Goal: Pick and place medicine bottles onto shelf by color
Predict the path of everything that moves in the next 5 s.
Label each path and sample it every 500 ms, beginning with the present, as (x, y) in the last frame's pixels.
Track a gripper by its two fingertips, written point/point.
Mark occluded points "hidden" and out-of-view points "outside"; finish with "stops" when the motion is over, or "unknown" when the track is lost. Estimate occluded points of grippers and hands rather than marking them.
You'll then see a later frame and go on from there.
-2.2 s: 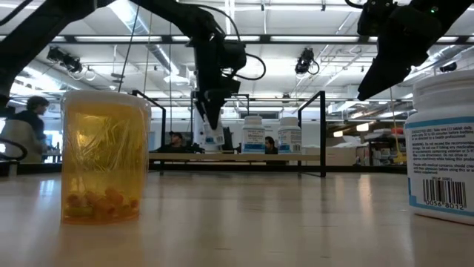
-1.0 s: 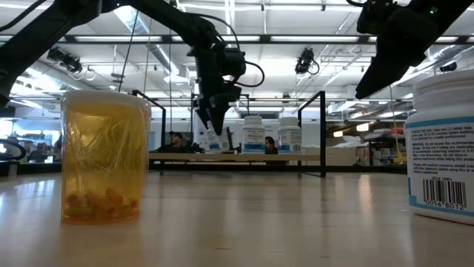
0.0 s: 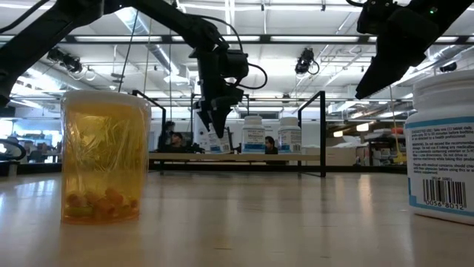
robot's left gripper: (212, 136)/(219, 138) (212, 137)/(220, 138) (220, 125)/(228, 126) (214, 131)/(221, 132) (215, 133)/(223, 134) (212, 133)/(223, 135) (214, 128)/(225, 130) (209, 125)/(218, 129) (207, 99)/(214, 101) (232, 69)/(240, 62) (228, 54)/(238, 41)
robot's right gripper: (358, 92)/(358, 98) (359, 92)/(358, 98) (359, 92)/(358, 98) (361, 92)/(359, 99) (361, 92)/(360, 99) (362, 92)/(360, 100) (362, 92)/(360, 100) (364, 92)/(362, 101) (362, 92)/(360, 100) (368, 92)/(365, 102) (327, 61)/(318, 76)

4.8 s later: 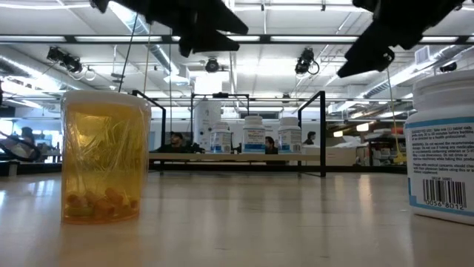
amber pill bottle: (104, 157) (104, 157) (104, 157) (104, 157) (105, 157) (112, 157) (118, 157) (123, 158) (127, 158) (168, 129) (195, 116)
robot's left gripper: (239, 49)/(247, 32) (210, 45)/(218, 37) (181, 55)/(187, 45) (179, 45)/(183, 33) (179, 40)/(182, 26) (179, 40)/(182, 27) (180, 38)/(182, 26) (180, 37)/(182, 26) (180, 37)/(182, 27) (171, 21)/(171, 8) (157, 6)/outside
robot's right gripper: (348, 60)/(341, 76) (264, 22)/(255, 49) (165, 14)/(171, 54) (109, 63)/(138, 95) (88, 88)/(131, 110) (94, 92)/(132, 112) (100, 108)/(142, 120) (106, 110)/(138, 119) (119, 120)/(144, 125) (182, 112)/(190, 115) (190, 101)/(199, 103)

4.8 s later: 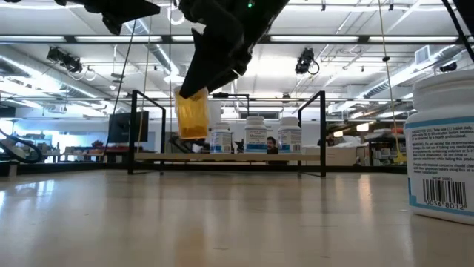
amber pill bottle: (192, 112) (201, 122) (210, 133) (216, 136) (220, 133) (218, 133) (217, 134) (219, 136) stops
white bottle with blue label: (256, 136) (256, 136) (256, 136) (256, 136) (256, 136) (256, 136) (256, 136) (262, 135) (269, 135) stops
robot's left gripper: (160, 10)/outside (155, 2)/outside stops
robot's right gripper: (186, 94)/(194, 98) (198, 111)/(207, 113) (202, 118)/(212, 120) (211, 126)/(221, 127) (214, 122)/(224, 124) (211, 122)/(222, 125) (210, 123)/(222, 126) (210, 125)/(222, 128) (209, 127)/(222, 129) (227, 85)/(236, 90) (269, 100)/(272, 101)

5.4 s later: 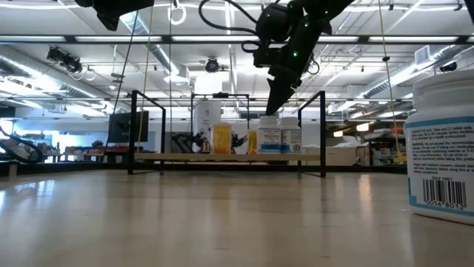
white bottle with blue label: (269, 135) (270, 134) (268, 135) (267, 135) (265, 134) (260, 132) (258, 131) (258, 132) stops
robot's right gripper: (268, 115)/(271, 114) (266, 113)/(269, 115) (266, 113)/(269, 115) (271, 132)/(273, 131) (265, 128)/(267, 128) (256, 123)/(259, 123) (256, 122)/(258, 123) (255, 122)/(258, 122) (256, 122)/(259, 122) (253, 120)/(257, 120) (251, 117)/(256, 116)

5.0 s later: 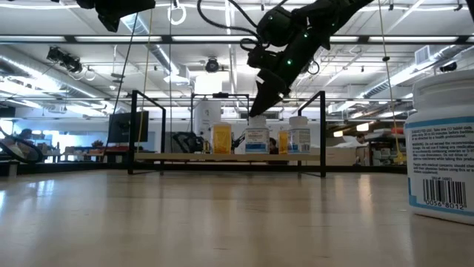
white bottle with blue label: (453, 147) (453, 147) (453, 147) (453, 147) (453, 147) (453, 147) (452, 147) (441, 144) (402, 127) (313, 112) (236, 97)
robot's left gripper: (155, 4)/outside (155, 4)/outside (155, 4)/outside (155, 4)/outside (162, 13)/outside (164, 13)/outside (164, 12)/outside (164, 13)/outside (164, 13)/outside (164, 9)/outside (165, 3)/outside
robot's right gripper: (251, 117)/(256, 116) (248, 85)/(250, 91) (302, 34)/(284, 59) (392, 31)/(344, 63) (472, 26)/(383, 71) outside/(401, 113) outside/(403, 114) outside/(417, 109) (439, 77)/(389, 95) (338, 72)/(315, 89) (242, 43)/(239, 57)

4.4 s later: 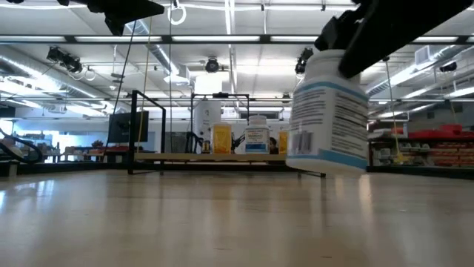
white bottle with blue label: (329, 115) (251, 100) (199, 94) (184, 103) (178, 111) (186, 118) (191, 127) (191, 137) (192, 147) (193, 154) (193, 154)
robot's left gripper: (164, 10)/outside (165, 5)/outside outside outside outside outside (148, 0)/outside outside outside outside outside
robot's right gripper: (352, 67)/(326, 85) (251, 37)/(246, 53) (189, 81)/(192, 85) (175, 91)/(180, 92) (178, 91)/(184, 91) (186, 102)/(191, 103) (191, 107)/(192, 113) (191, 132)/(194, 137) (187, 129)/(194, 134) (195, 94)/(202, 104) (259, 32)/(257, 50)

